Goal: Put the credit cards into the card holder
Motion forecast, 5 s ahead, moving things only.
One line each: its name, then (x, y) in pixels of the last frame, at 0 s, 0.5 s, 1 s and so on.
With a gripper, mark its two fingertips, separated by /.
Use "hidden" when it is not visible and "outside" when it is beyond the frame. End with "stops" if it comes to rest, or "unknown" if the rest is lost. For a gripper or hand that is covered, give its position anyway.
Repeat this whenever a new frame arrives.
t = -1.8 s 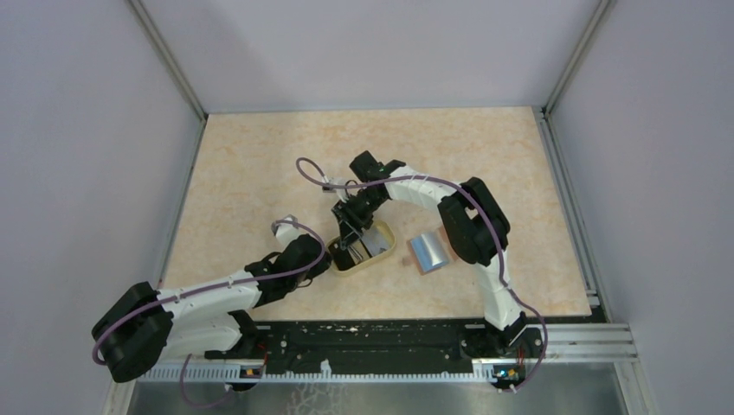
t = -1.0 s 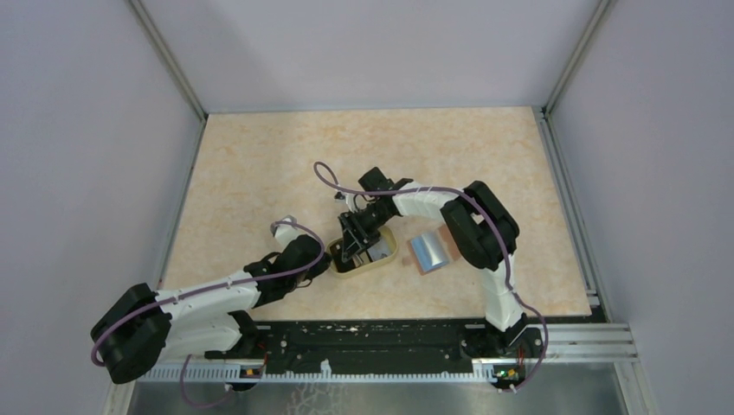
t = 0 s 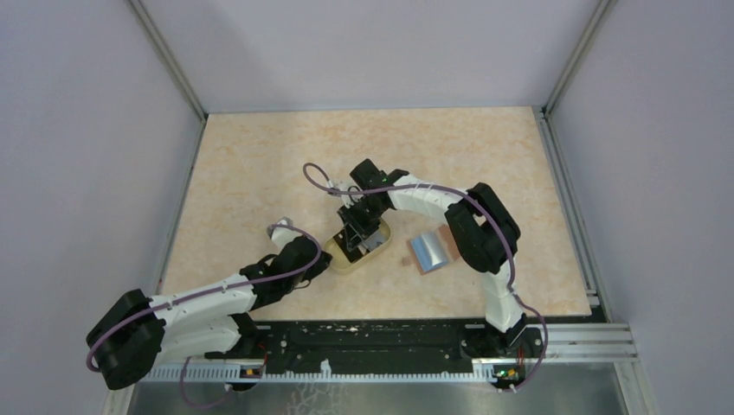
black credit card: (349, 244) (348, 246) (346, 248) (345, 250) (349, 243) (353, 236) stops
robot's left gripper: (325, 259)/(330, 256) (327, 259)/(331, 256) (327, 260)/(332, 256) (327, 260)/(332, 256) (327, 259)/(332, 256) (325, 257)/(332, 251) (317, 251)/(336, 247) (325, 234)/(338, 235) (345, 234)/(348, 235) (353, 239)/(354, 238) (353, 234)/(353, 234)
robot's right gripper: (350, 248)/(353, 246) (346, 257)/(350, 254) (348, 251)/(353, 248) (351, 248)/(356, 245) (357, 244)/(360, 242) (363, 238)/(363, 238) (358, 233)/(358, 233) (355, 234)/(355, 234) (355, 236)/(355, 236) (358, 238)/(358, 238) (358, 241)/(358, 241)

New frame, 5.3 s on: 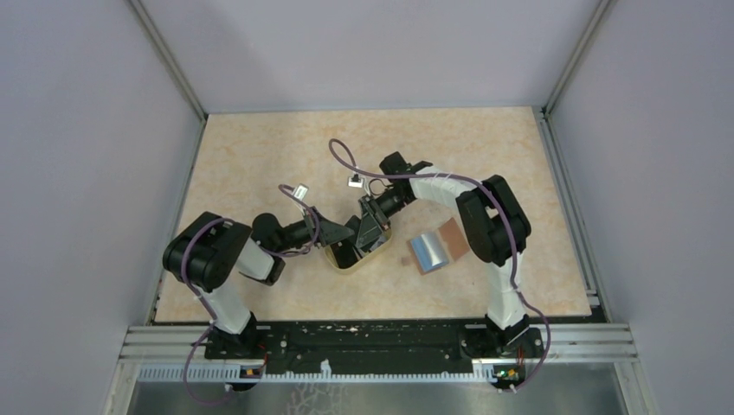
black credit card: (357, 233) (357, 233) (358, 231) (360, 228) (356, 236) (354, 241) (354, 241) (358, 239) (359, 238) (362, 235) (368, 222)
robot's left gripper: (354, 230)/(354, 230) (353, 231)/(353, 231) (349, 231)/(350, 231) (321, 212)/(330, 218) (320, 231)/(331, 232) (321, 234)/(331, 234) stops
robot's right gripper: (356, 247)/(356, 246) (355, 249)/(356, 248) (357, 247)/(357, 247) (361, 235)/(362, 235) (358, 245)/(359, 244) (358, 248)/(359, 246) (360, 244)/(360, 244) (361, 240)/(362, 239) (362, 238)/(363, 238) (364, 235)/(365, 235) (370, 225)/(370, 225)

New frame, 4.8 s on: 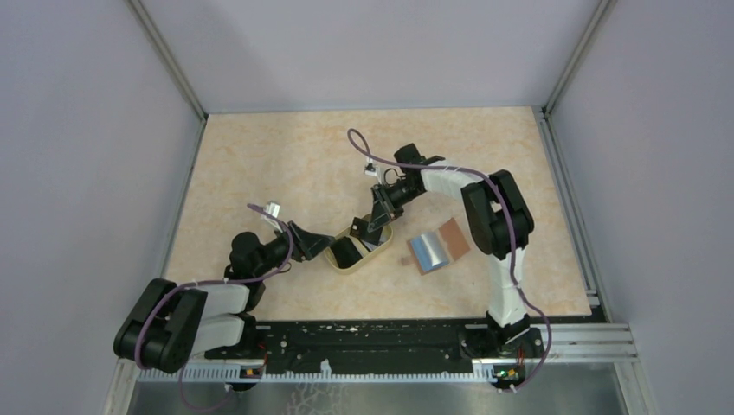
black credit card: (366, 230) (372, 205) (404, 222) (405, 221) (403, 222) (399, 227) (402, 234) (407, 240) (409, 242) (425, 226) (442, 219)
robot's left gripper: (325, 237)/(333, 237) (341, 238)/(342, 252) (380, 248)/(386, 269) (403, 237)/(409, 254) (411, 237)/(413, 243) (409, 244)/(409, 244) (404, 261)/(404, 261) (407, 260)/(407, 260) (405, 262)/(405, 262) (390, 249)/(398, 264) (432, 242)/(436, 245)
robot's right gripper: (368, 230)/(368, 230) (376, 206)/(376, 206) (410, 223)/(410, 223) (409, 222)/(409, 221) (407, 224)/(407, 224) (406, 232)/(405, 223) (410, 239)/(408, 226) (408, 238)/(407, 229) (408, 238)/(408, 235) (426, 209)/(426, 209) (453, 204)/(453, 204)

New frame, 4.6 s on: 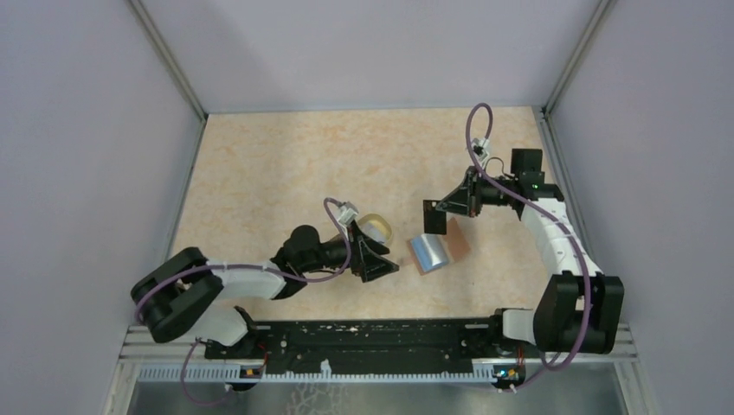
black credit card: (435, 217) (445, 220) (453, 223) (453, 223) (454, 223) (458, 219) (458, 220) (449, 232) (446, 240) (452, 241) (457, 242)
robot's left gripper: (390, 251)/(398, 266) (443, 236)/(445, 237) (412, 230)/(430, 235) (421, 229)/(434, 234) (429, 237)/(439, 241) (434, 238)/(442, 239) (438, 239)/(442, 237) (441, 236)/(444, 233) (444, 233)/(446, 230) (446, 231)/(449, 228) (431, 219)/(437, 216)
robot's right gripper: (436, 206)/(436, 205) (454, 207)/(454, 207) (454, 214)/(454, 214) (453, 214)/(454, 214) (455, 213)/(455, 213) (460, 206)/(461, 206) (462, 207)/(463, 207) (457, 212)/(457, 212) (443, 236)/(443, 236) (444, 244)/(444, 244) (456, 236)/(456, 236)

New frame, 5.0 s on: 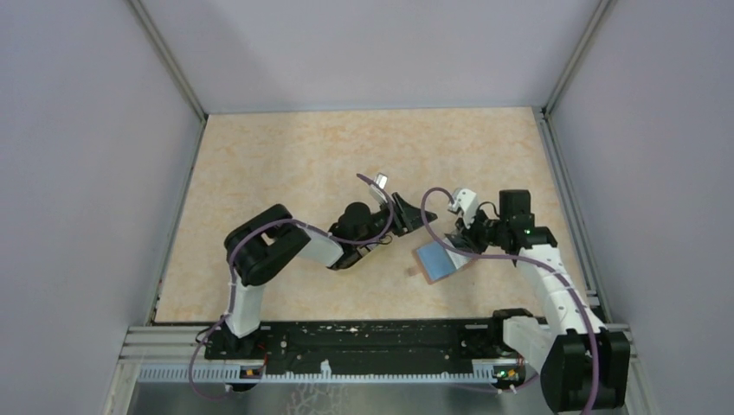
black credit card: (458, 242) (455, 245) (453, 249) (454, 247) (456, 246) (457, 246) (455, 245) (454, 242) (453, 236) (450, 226) (443, 236)
robot's left gripper: (430, 218)/(436, 216) (413, 242)/(426, 255) (431, 256)/(438, 262) (439, 261)/(440, 261) (434, 262)/(434, 262) (432, 263)/(432, 263) (432, 263)/(432, 263) (428, 253)/(442, 263) (422, 246)/(430, 253) (428, 244)/(432, 256) (439, 245)/(439, 257)
robot's right gripper: (456, 237)/(456, 237) (452, 230)/(453, 230) (452, 239)/(453, 239) (456, 238)/(456, 238) (454, 237)/(455, 237) (458, 237)/(458, 237) (455, 236)/(455, 236) (455, 235)/(455, 235) (457, 225)/(457, 225) (454, 211)/(454, 211) (443, 226)/(443, 226)

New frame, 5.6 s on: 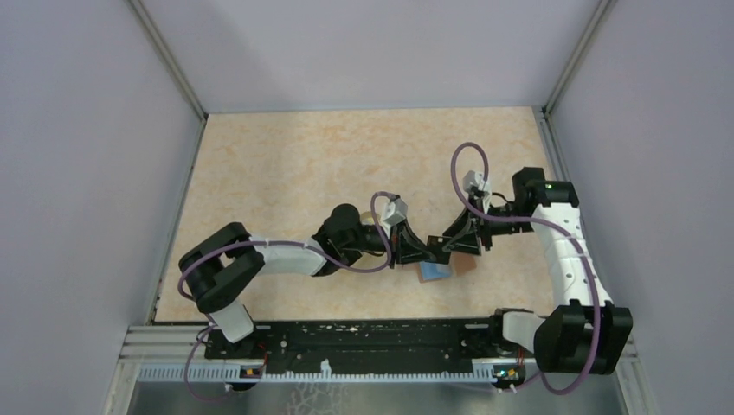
black credit card: (438, 249) (438, 259) (438, 259) (437, 259) (448, 238) (457, 223) (458, 223) (459, 225) (466, 229) (472, 234) (477, 237)
robot's left gripper: (436, 258)/(436, 258) (434, 266)/(434, 266) (434, 266)/(434, 266) (433, 266)/(433, 266) (404, 259)/(410, 274) (425, 249)/(431, 250) (424, 243)/(435, 244) (428, 247)/(438, 248) (439, 252)/(447, 253) (449, 251)/(457, 251) (455, 248)/(463, 247)
robot's right gripper: (442, 247)/(442, 236) (438, 257)/(438, 251) (439, 257)/(439, 253) (439, 254)/(439, 254) (442, 240)/(442, 239) (461, 218)/(461, 217) (461, 218)/(461, 217) (460, 218)/(461, 217) (466, 218)/(466, 217) (479, 226)/(479, 226) (480, 236)/(480, 235)

